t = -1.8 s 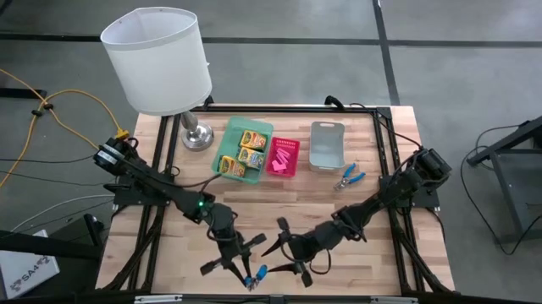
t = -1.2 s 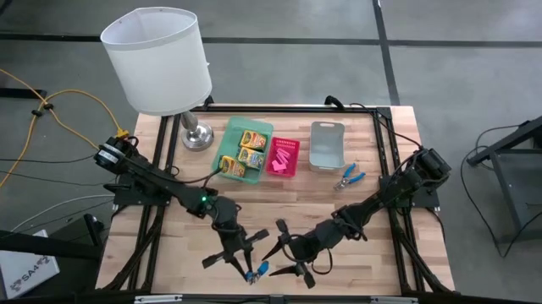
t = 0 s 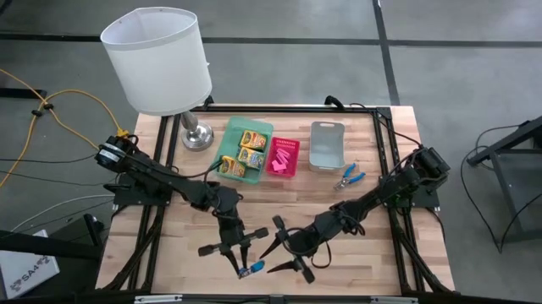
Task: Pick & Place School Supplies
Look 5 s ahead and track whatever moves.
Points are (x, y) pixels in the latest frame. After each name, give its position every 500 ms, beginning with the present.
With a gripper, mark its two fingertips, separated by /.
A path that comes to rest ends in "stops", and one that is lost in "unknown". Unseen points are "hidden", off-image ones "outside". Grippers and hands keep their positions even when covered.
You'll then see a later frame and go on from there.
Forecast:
blue-handled pliers: (252, 269) (253, 267) (255, 266) (257, 264) (258, 263) (258, 263) (258, 263) (258, 263) (260, 267) (262, 270) (270, 282)
robot's right gripper: (267, 272)/(260, 260) (265, 269)/(259, 257) (264, 269)/(259, 257) (264, 268)/(258, 256) (263, 265)/(260, 259) (262, 264)/(260, 258) (262, 264)/(260, 258) (263, 265)/(260, 259) (263, 265)/(260, 259) (266, 271)/(263, 265) (275, 285)/(272, 279)

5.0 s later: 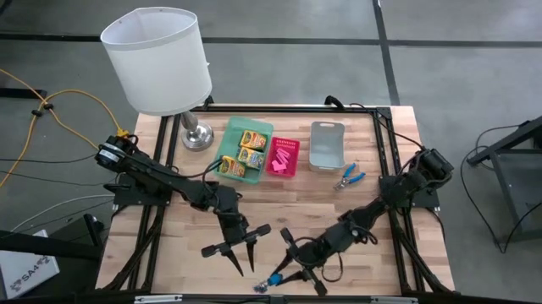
blue-handled pliers: (270, 282) (278, 272) (283, 236) (293, 196) (313, 160) hidden hidden hidden (325, 155) stops
robot's left gripper: (253, 273)/(243, 277) (242, 274)/(233, 278) (245, 264)/(238, 270) (243, 256)/(237, 263) (240, 255)/(235, 261) stops
robot's right gripper: (275, 285)/(272, 279) (282, 274)/(280, 268) (290, 243)/(290, 237) (298, 204)/(301, 199) (313, 167)/(317, 164) (328, 155)/(332, 152) (331, 153)/(334, 150) (333, 150)/(336, 147) (329, 152)/(334, 148) (324, 157)/(329, 152) (322, 156)/(328, 151)

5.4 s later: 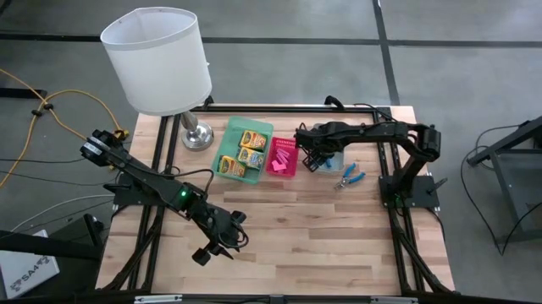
robot's left gripper: (238, 253)/(232, 259) (238, 253)/(232, 259) (238, 253)/(232, 259) (237, 253)/(232, 259) (236, 254)/(231, 261) (232, 260)/(226, 266) (233, 261)/(227, 267) (238, 260)/(232, 266) (241, 262)/(235, 269) stops
robot's right gripper: (321, 156)/(327, 151) (322, 156)/(327, 151) (326, 159)/(332, 153) (338, 177)/(342, 170) (346, 182)/(352, 176) (356, 192)/(360, 185) (352, 193)/(354, 186) (350, 182)/(352, 175) (352, 182)/(354, 175) (352, 183)/(354, 176) (353, 188)/(353, 181)

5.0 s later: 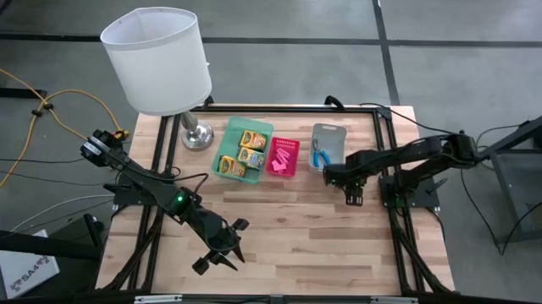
robot's right gripper: (353, 188)/(353, 181) (351, 184)/(349, 176) (357, 184)/(355, 177) (352, 184)/(351, 177) (353, 185)/(351, 178) (354, 185)/(352, 178) (354, 184)/(353, 181) (354, 184)/(353, 182) (354, 190)/(353, 189) (347, 195)/(347, 193) (337, 188)/(338, 186)

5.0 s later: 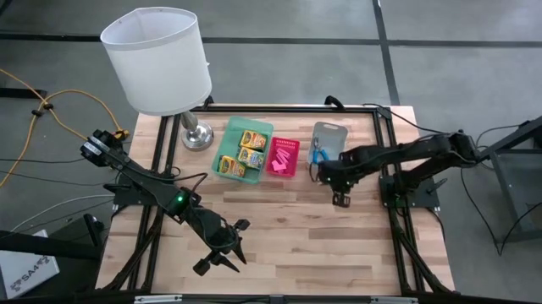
blue-handled pliers: hidden (331, 160) (324, 138) hidden (330, 142) (332, 145) (333, 148) (329, 149) stops
robot's right gripper: (337, 188)/(338, 186) (326, 164)/(328, 163) (318, 148)/(319, 147) (318, 145)/(320, 145) (319, 144)/(321, 144) (322, 147)/(323, 146) (325, 149)/(327, 149) (319, 148)/(321, 148) (318, 151)/(321, 151) stops

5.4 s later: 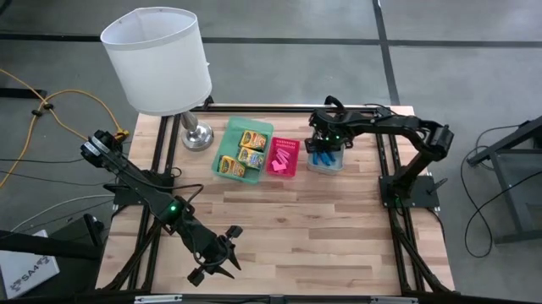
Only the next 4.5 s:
robot's left gripper: (239, 271)/(234, 278) (239, 271)/(234, 278) (250, 248)/(247, 256) (261, 225)/(259, 233) (261, 218)/(259, 227) (258, 223)/(256, 231) (257, 212)/(255, 220) (243, 203)/(242, 210) (237, 199)/(236, 206) (236, 197)/(236, 204)
robot's right gripper: (318, 152)/(324, 151) (318, 145)/(323, 144) (314, 150)/(318, 148) (311, 165)/(314, 163) (309, 181)/(311, 177) (305, 194)/(306, 189) (312, 200)/(313, 194) (325, 204)/(324, 198) (331, 203)/(330, 198) (337, 201)/(335, 196)

